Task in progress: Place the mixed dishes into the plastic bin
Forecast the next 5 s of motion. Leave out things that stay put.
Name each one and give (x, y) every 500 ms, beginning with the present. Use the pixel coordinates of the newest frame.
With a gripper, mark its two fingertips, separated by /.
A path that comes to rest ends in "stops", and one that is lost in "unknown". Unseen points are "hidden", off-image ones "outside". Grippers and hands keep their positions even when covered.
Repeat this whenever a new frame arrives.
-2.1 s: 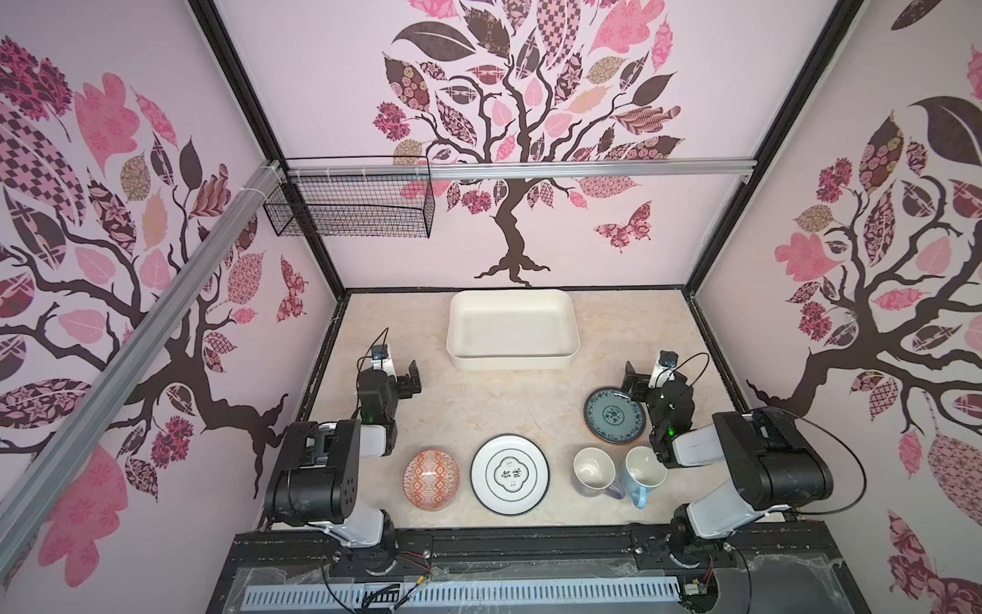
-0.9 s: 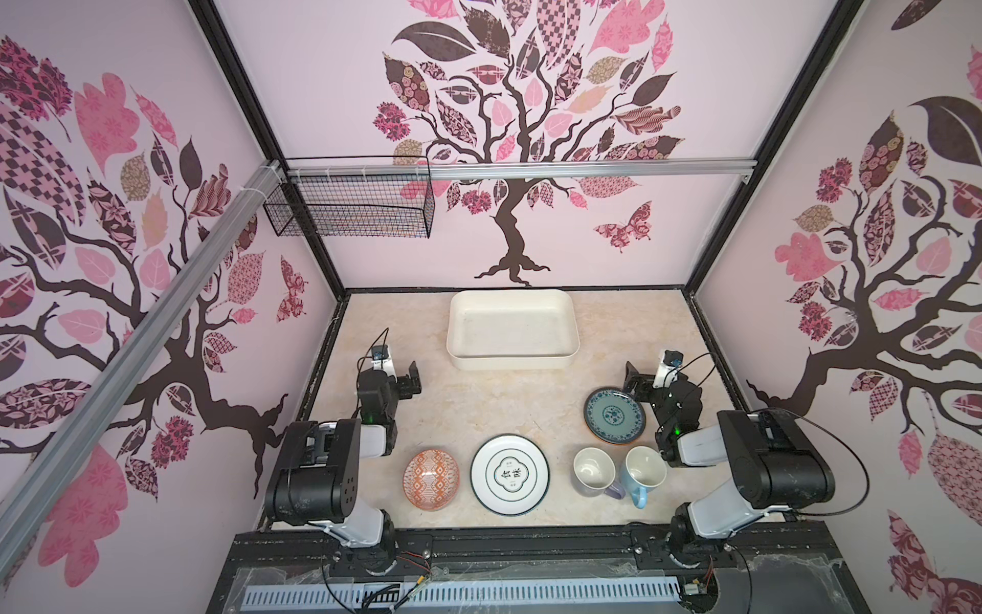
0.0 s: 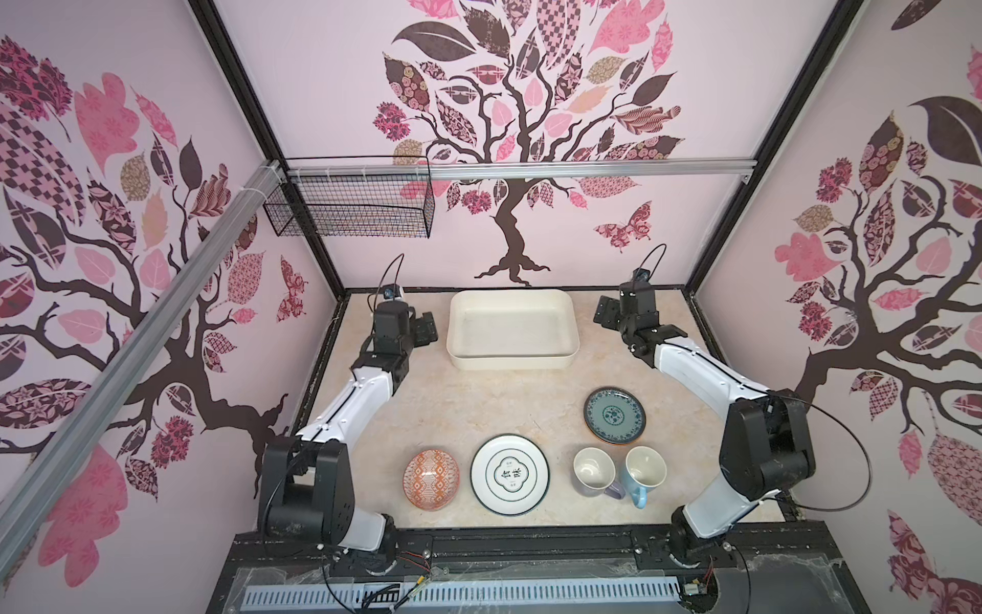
cream plastic bin: (513, 328) (513, 328) (513, 330) (513, 331) (513, 338) (512, 348) (510, 356) stops
robot's left gripper: (394, 322)/(428, 315) (421, 331)/(448, 326) (437, 341)/(459, 338) (444, 345)/(451, 344) (442, 347)/(443, 347) (440, 376)/(444, 376) (428, 380)/(448, 376) (428, 385)/(453, 381) (452, 407)/(478, 407) (456, 410)/(494, 412) (461, 398)/(500, 404)
robot's right gripper: (603, 303)/(635, 311) (571, 330)/(593, 335) (568, 342)/(584, 346) (569, 345)/(578, 347) (564, 356)/(573, 358) (568, 376)/(578, 377) (562, 381)/(586, 382) (563, 381)/(586, 381) (567, 410)/(590, 408) (590, 428)/(615, 425) (598, 447)/(615, 445)

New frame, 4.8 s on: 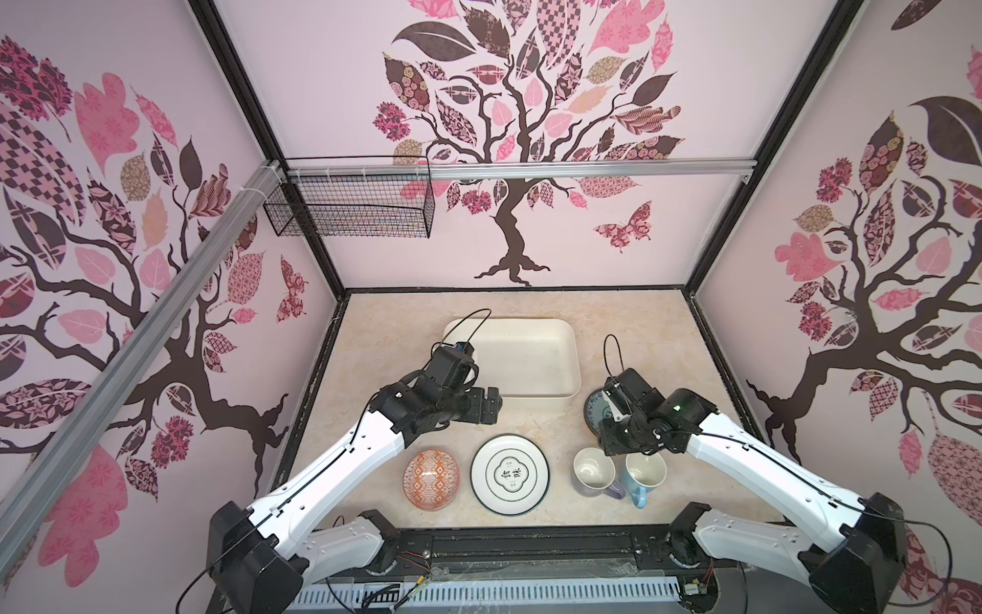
purple mug: (595, 473) (595, 473) (592, 474) (582, 467) (569, 436) (543, 380) (493, 352) (517, 351) (555, 343) stops
robot's left gripper: (462, 398)/(500, 403) (462, 400)/(501, 405) (463, 400)/(501, 407) (462, 399)/(500, 406) (456, 401)/(495, 408) (444, 398)/(484, 405) stops
robot's right gripper: (599, 443)/(618, 441) (593, 458)/(610, 454) (595, 461)/(603, 459) (593, 460)/(596, 459) (583, 431)/(586, 431) (559, 374)/(561, 373) (502, 341)/(504, 340) (521, 350)/(523, 350) (564, 339)/(566, 339) (563, 332)/(570, 331) (562, 325)/(576, 324)

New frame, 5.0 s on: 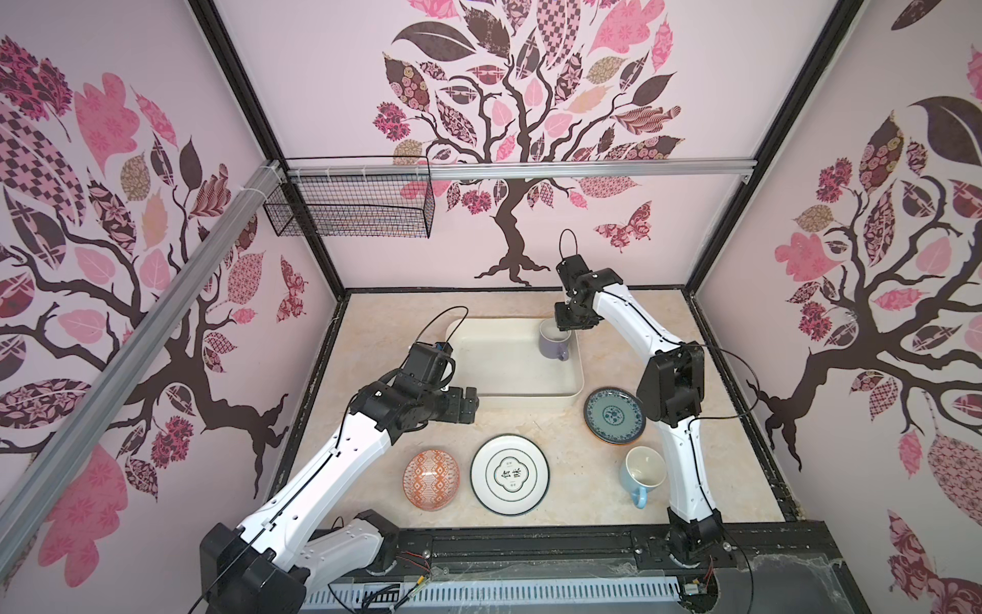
light blue mug: (643, 474) (643, 474) (643, 474) (643, 474) (642, 473) (635, 467) (617, 413) (572, 365) (562, 370) stops
robot's left gripper: (438, 399)/(477, 403) (484, 408)/(521, 420) (539, 423)/(575, 447) (539, 423)/(575, 448) (538, 422)/(574, 447) (529, 421)/(565, 446) (504, 411)/(542, 432) (479, 403)/(519, 419) (468, 398)/(508, 411) stops
robot's right gripper: (562, 325)/(576, 324) (614, 364)/(634, 364) (649, 422)/(670, 427) (655, 465)/(675, 472) (648, 474)/(661, 479) (650, 470)/(653, 471) (631, 414)/(634, 415) (585, 365)/(588, 365) (571, 368)/(574, 368) (570, 366)/(581, 366) (571, 358)/(588, 358)

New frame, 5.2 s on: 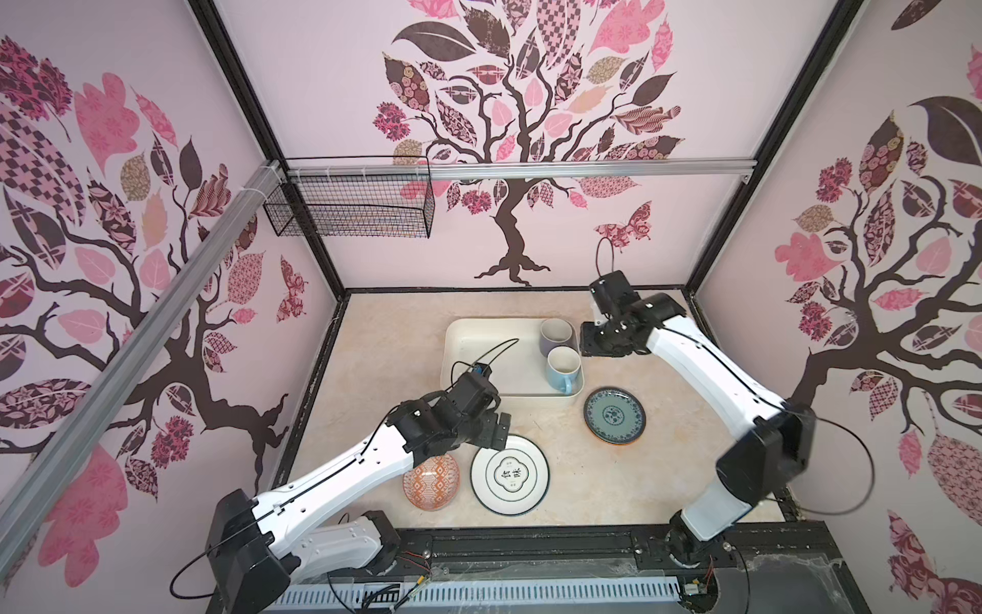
white plate with black emblem: (509, 474) (509, 474) (509, 474) (509, 474) (512, 475) (520, 475) (528, 476) (537, 477) (539, 477) (547, 473) (549, 470)
robot's left gripper: (469, 416)/(509, 427) (476, 460)/(512, 469) (473, 463)/(505, 468) (467, 461)/(499, 463) (467, 462)/(498, 464) (471, 467)/(501, 470) (491, 465)/(518, 469) (497, 462)/(521, 465) (497, 469)/(507, 470) (507, 466)/(509, 467) (512, 467)/(513, 467)
robot's right gripper: (579, 348)/(598, 349) (577, 448)/(593, 447) (572, 452)/(586, 451) (570, 456)/(584, 455) (569, 456)/(582, 455) (569, 456)/(581, 455) (573, 464)/(586, 463) stops

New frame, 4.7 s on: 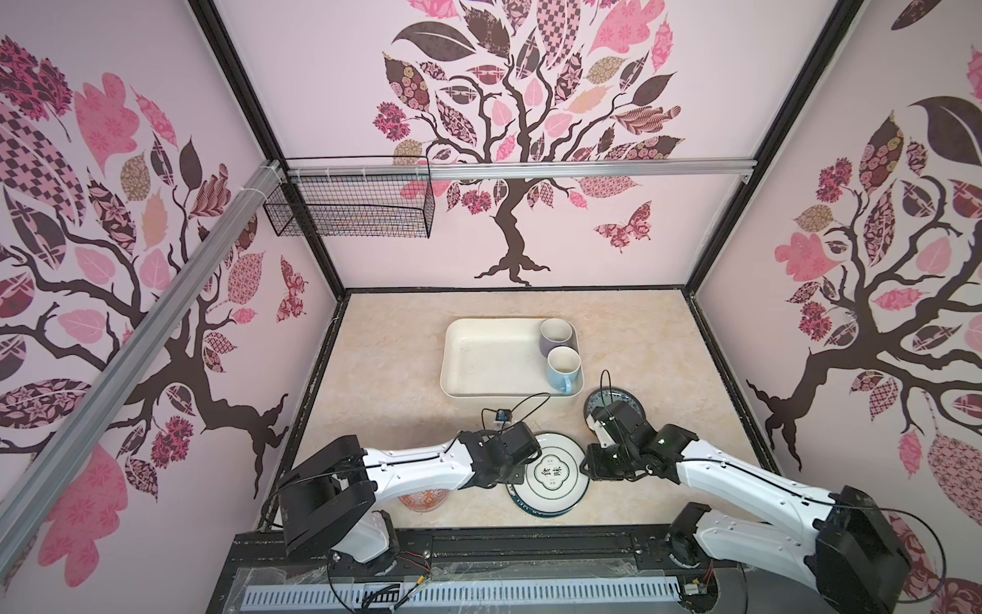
white plate with black emblem: (549, 471) (548, 469) (547, 462) (542, 446) (519, 402) (496, 359) (485, 366) stops
robot's left gripper: (510, 467)/(510, 467) (512, 467)/(513, 467) (498, 465)/(517, 467) (473, 446)/(514, 452) (437, 427)/(481, 429) (430, 419)/(472, 417) (441, 416)/(482, 415) (442, 424)/(482, 423) (450, 435)/(488, 434) (479, 455)/(509, 457) (495, 469)/(509, 470)
robot's right gripper: (580, 470)/(588, 471) (576, 469)/(581, 470) (573, 461)/(574, 461) (568, 438)/(569, 438) (531, 379)/(533, 379) (515, 353)/(517, 354) (501, 355)/(509, 355) (505, 358)/(516, 359) (528, 348)/(541, 348) (577, 433)/(589, 432) (584, 470)/(595, 471)

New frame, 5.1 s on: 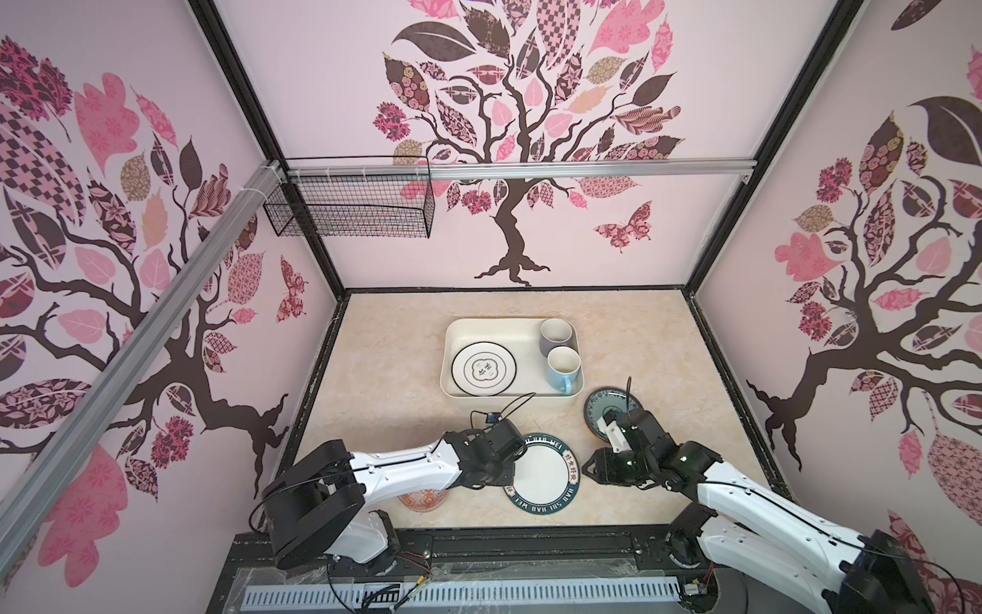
plate with green lettered rim: (540, 474) (550, 472) (555, 462) (533, 414) (485, 358) (481, 362) stops
robot's left gripper: (499, 471)/(506, 472) (511, 468)/(513, 468) (482, 463)/(521, 467) (449, 422)/(491, 424) (427, 415)/(468, 412) (429, 411)/(469, 407) (433, 410)/(471, 405) (433, 410)/(471, 406) (432, 409)/(470, 405) (480, 435)/(519, 445) (514, 448)/(553, 463)
robot's right gripper: (582, 471)/(593, 473) (574, 471)/(581, 473) (580, 461)/(582, 462) (560, 413)/(562, 413) (506, 353)/(508, 353) (500, 357)/(502, 357) (498, 357)/(510, 358) (499, 363)/(516, 364) (502, 363)/(519, 362) (607, 374)/(631, 380) (627, 385)/(649, 396)

